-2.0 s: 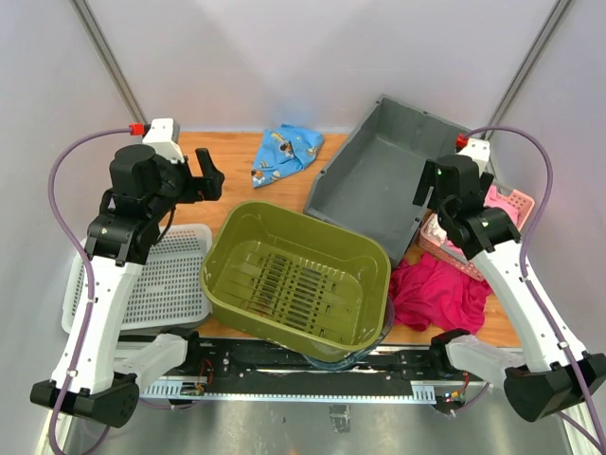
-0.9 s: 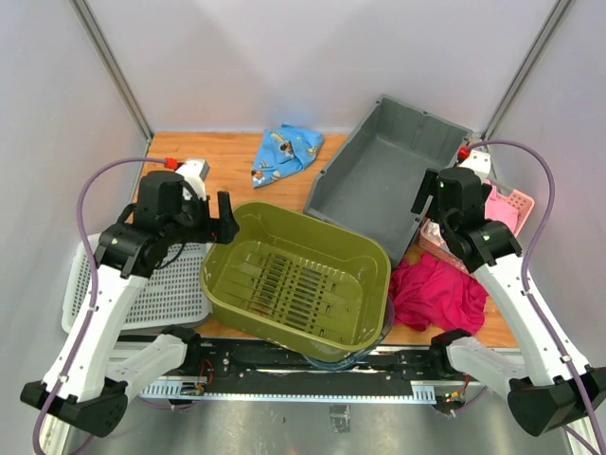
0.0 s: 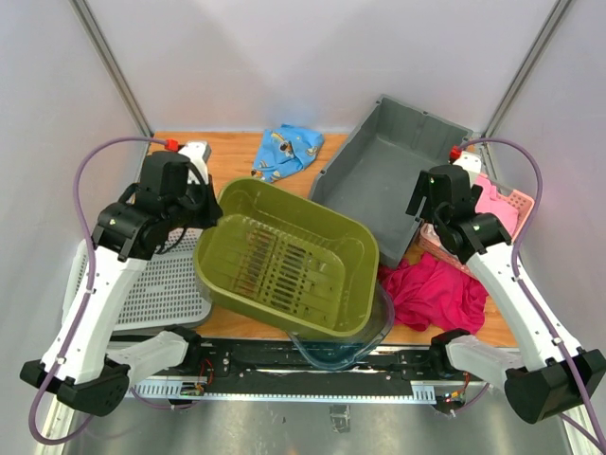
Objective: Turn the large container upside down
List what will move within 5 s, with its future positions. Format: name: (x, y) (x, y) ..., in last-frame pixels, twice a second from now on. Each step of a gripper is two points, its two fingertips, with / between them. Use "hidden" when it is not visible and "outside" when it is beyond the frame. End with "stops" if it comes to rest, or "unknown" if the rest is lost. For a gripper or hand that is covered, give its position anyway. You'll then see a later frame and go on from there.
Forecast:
olive green slotted tub: (286, 259) (290, 180) (233, 137) (236, 157) (239, 165) (238, 166) (235, 160) (253, 149) (270, 126) (252, 143) (236, 139)
blue patterned cloth: (285, 154) (285, 154) (285, 154) (287, 153) (288, 153) (289, 153) (293, 151) (303, 150) stops
robot's left gripper: (218, 211)/(220, 211) (203, 148)/(205, 148) (144, 112)/(145, 111) (170, 136)/(172, 135) (180, 119)/(213, 111) (279, 142)/(310, 143) (301, 158)/(307, 159) (295, 121)/(297, 121) (256, 97)/(257, 96) (224, 118)/(223, 117) (180, 137)/(174, 126)
robot's right gripper: (418, 201)/(450, 210) (423, 204)/(455, 214) (423, 205)/(455, 215) (419, 208)/(449, 218) (402, 213)/(433, 220) stops

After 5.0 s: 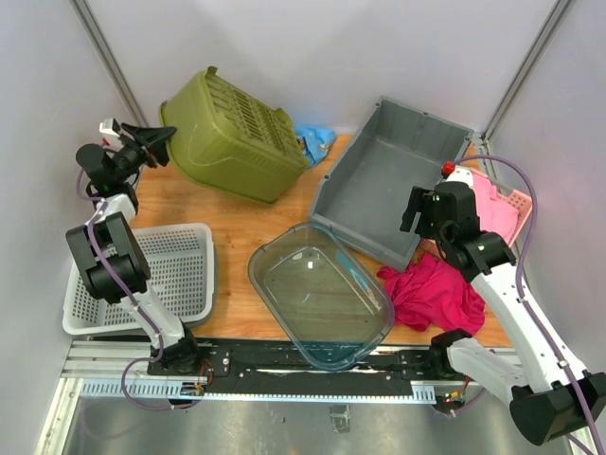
olive green slotted tub: (235, 138) (239, 147) (228, 168) (228, 166) (226, 158) (223, 154) stops
blue patterned cloth: (304, 148) (315, 144) stops
robot's left gripper: (181, 140)/(175, 128) (167, 165)/(175, 141) (152, 150)/(180, 131) (235, 197)/(269, 197) (178, 200)/(207, 187) (211, 161)/(244, 152) (274, 182)/(305, 182) (232, 178)/(263, 174) (224, 194)/(260, 190) (258, 220)/(291, 222) (265, 208)/(297, 211)
robot's right gripper: (406, 215)/(436, 221) (405, 215)/(435, 221) (404, 216)/(434, 222) (403, 219)/(433, 224) (404, 220)/(433, 226) (403, 220)/(433, 225) (402, 221)/(432, 227) (407, 225)/(437, 231) (404, 225)/(434, 230) (391, 214)/(418, 217) (392, 201)/(420, 204)

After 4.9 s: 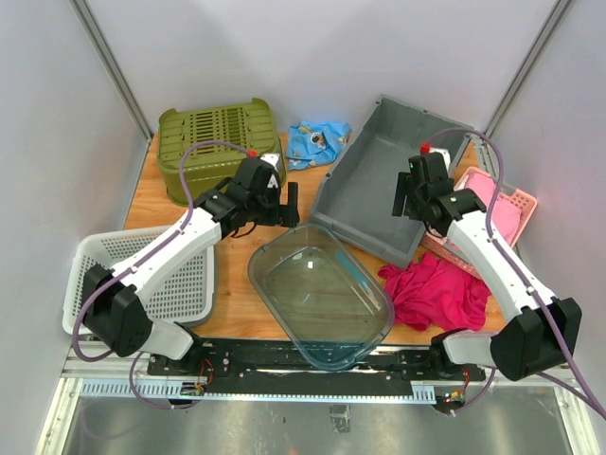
large grey crate: (391, 179) (391, 179) (391, 179) (375, 164) (336, 146) (328, 144) (347, 146) (366, 149) (380, 155) (374, 170) (376, 172)
blue patterned cloth: (317, 144) (317, 144) (317, 144) (315, 144) hidden (302, 144) stops
robot's left gripper: (265, 215)/(297, 217) (248, 197)/(281, 197) (245, 208)/(278, 209) (245, 208)/(278, 209) (242, 206)/(275, 206) (245, 206)/(278, 206) (253, 202)/(285, 202) (259, 200)/(291, 200) (262, 201)/(293, 201) (268, 202)/(299, 202) (285, 204)/(314, 200)
robot's right gripper: (400, 208)/(428, 211) (345, 151)/(371, 160) (337, 161)/(341, 163) (335, 142)/(338, 145) (308, 118)/(309, 120) (348, 121)/(347, 124) (394, 146)/(393, 149) (414, 168)/(413, 171) (406, 184)/(406, 189) (403, 190)/(410, 205) (415, 184)/(430, 196)

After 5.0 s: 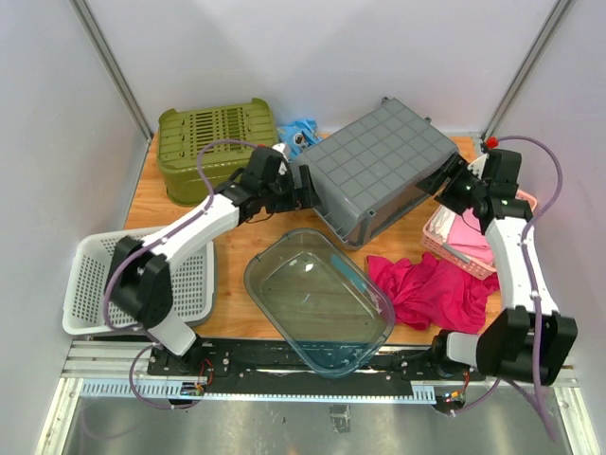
olive green slotted tub: (221, 151) (221, 151) (221, 151) (221, 151) (219, 149) (215, 146) (211, 145) stops
large grey crate: (376, 172) (403, 169) (414, 166) (407, 169) stops
clear blue-tinted tub: (319, 301) (319, 301) (319, 301) (319, 301) (319, 301) (319, 301) (319, 301) (319, 301) (320, 301) (311, 279) (302, 258)
robot's left gripper: (292, 206)/(320, 202) (341, 213)/(365, 209) (352, 210)/(378, 205) (330, 187)/(358, 192) (278, 181)/(307, 180) (225, 170)/(254, 164) (199, 160)/(231, 154) (256, 219)/(287, 225) (266, 255)/(285, 260) (246, 238)/(252, 239) (224, 216)/(257, 221)
robot's right gripper: (419, 184)/(435, 197) (438, 203)/(460, 213) (433, 227)/(455, 238) (415, 231)/(439, 240) (411, 229)/(435, 237) (412, 229)/(436, 237) (403, 234)/(426, 240) (359, 271)/(384, 265) (375, 262)/(402, 258) (377, 278)/(403, 275) (369, 279)/(394, 279)

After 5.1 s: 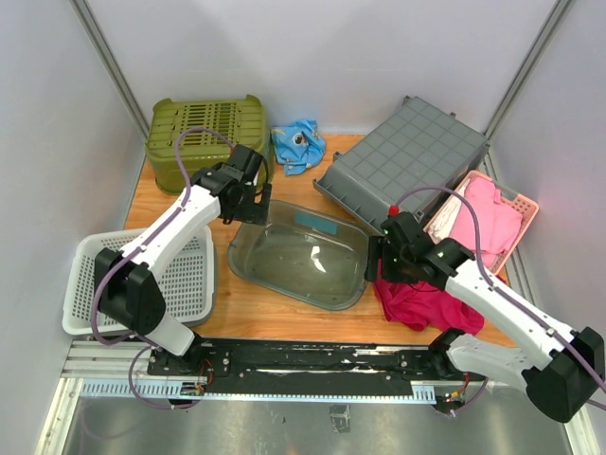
clear blue-tinted tub: (300, 255) (300, 255) (300, 255) (300, 254) (298, 253) (290, 246) (271, 224) (255, 213) (266, 215) (285, 222) (305, 260)
robot's left gripper: (223, 216)/(257, 221) (171, 157)/(206, 141) (145, 176)/(173, 151) (144, 181)/(172, 156) (144, 183)/(173, 158) (128, 166)/(159, 140) (104, 150)/(138, 122) (106, 151)/(140, 123) (121, 152)/(154, 127) (137, 152)/(168, 128) (156, 161)/(184, 139)
robot's right gripper: (367, 275)/(392, 277) (274, 236)/(298, 234) (242, 227)/(269, 230) (230, 227)/(256, 231) (238, 232)/(245, 233) (226, 216)/(234, 217) (219, 184)/(226, 187) (221, 181)/(226, 184) (257, 173)/(258, 176) (313, 208)/(312, 210) (355, 264)/(357, 271)

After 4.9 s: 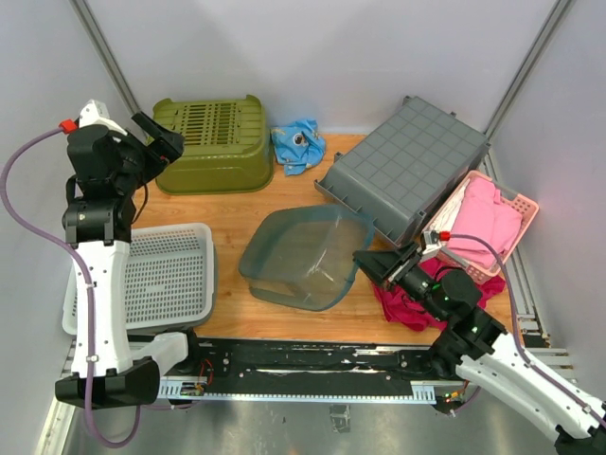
clear blue-tinted tub: (306, 257) (299, 276) (298, 278) (301, 276) (308, 268) (315, 260) (323, 281) (346, 293) (352, 291) (351, 289) (349, 286)
magenta cloth: (432, 293) (432, 293) (432, 293) (434, 294) (434, 293) (435, 293) (441, 297) (454, 301) stops
robot's left gripper: (152, 158)/(180, 136) (181, 181)/(208, 163) (229, 238)/(261, 235) (245, 269)/(275, 264) (269, 248)/(297, 249) (265, 209)/(292, 208) (264, 261)/(289, 259) (286, 275)/(312, 275) (298, 261)/(324, 260) (295, 263)/(322, 262) (288, 267)/(315, 268)
robot's right gripper: (354, 252)/(354, 257) (362, 289)/(381, 305) (345, 290)/(372, 289) (341, 302)/(369, 299) (352, 276)/(383, 271) (358, 261)/(391, 256) (368, 297)/(400, 299) (378, 279)/(413, 283) (389, 295)/(425, 300) (379, 305)/(410, 316) (376, 292)/(408, 301)

